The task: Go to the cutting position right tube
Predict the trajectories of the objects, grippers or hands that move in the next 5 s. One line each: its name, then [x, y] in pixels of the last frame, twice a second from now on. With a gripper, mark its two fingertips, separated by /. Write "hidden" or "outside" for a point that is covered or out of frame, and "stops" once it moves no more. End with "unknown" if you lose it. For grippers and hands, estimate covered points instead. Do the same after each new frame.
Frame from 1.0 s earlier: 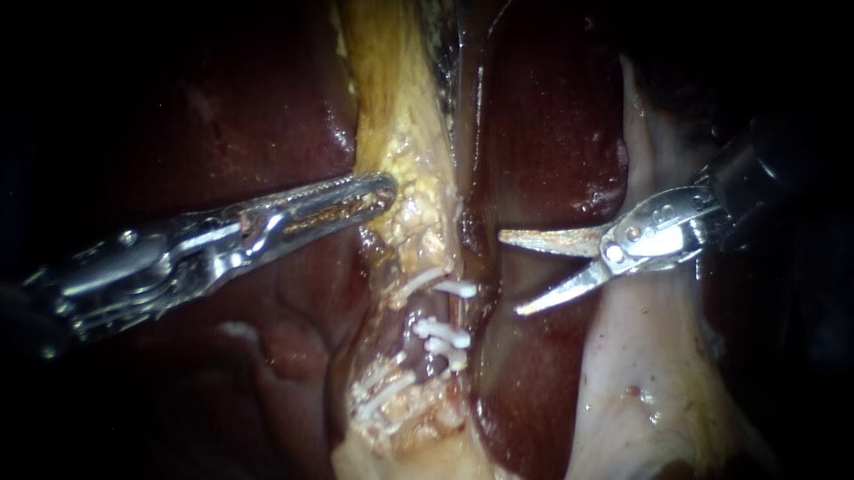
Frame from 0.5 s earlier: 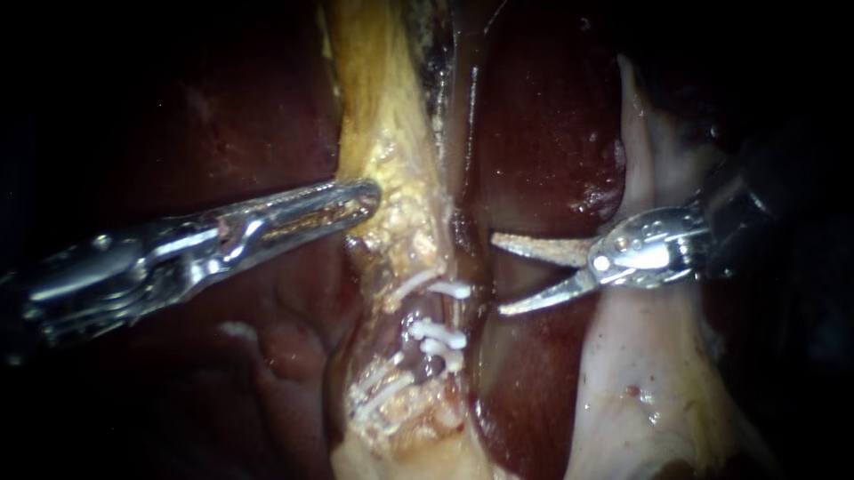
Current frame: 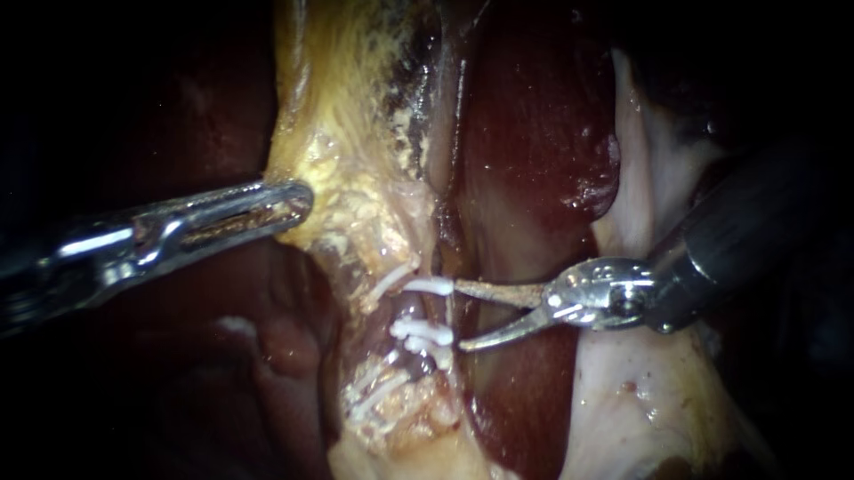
left gripper: [311, 195]/[308, 208] [296, 195]/[294, 208] stops
right gripper: [452, 285]/[459, 347] [446, 297]/[450, 352] [433, 298]/[427, 348] [420, 297]/[406, 344] [405, 302]/[390, 351] [381, 302]/[380, 348] [381, 302]/[381, 348] [380, 303]/[382, 347] [380, 303]/[383, 344] [380, 305]/[383, 339] [380, 305]/[383, 336]

